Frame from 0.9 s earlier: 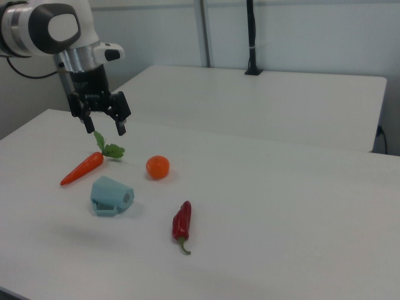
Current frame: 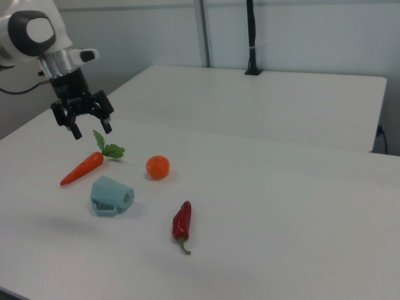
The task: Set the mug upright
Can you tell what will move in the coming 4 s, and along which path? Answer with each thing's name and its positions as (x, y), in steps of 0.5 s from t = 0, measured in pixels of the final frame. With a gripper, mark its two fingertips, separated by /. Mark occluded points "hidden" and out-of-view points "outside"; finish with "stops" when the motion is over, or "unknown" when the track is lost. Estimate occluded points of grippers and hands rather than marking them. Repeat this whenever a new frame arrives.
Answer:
light blue mug: (111, 196) (111, 196) (111, 196) (111, 196) (111, 190) (110, 183) (110, 179) (111, 186) (112, 183)
black robot gripper: (78, 138)/(109, 133) (83, 156)/(108, 149) (89, 174)/(108, 166) (94, 191)/(107, 182) (101, 185)/(112, 179) (108, 178)/(116, 175) (113, 174)/(120, 173) (111, 179)/(125, 181) (110, 156)/(134, 156)

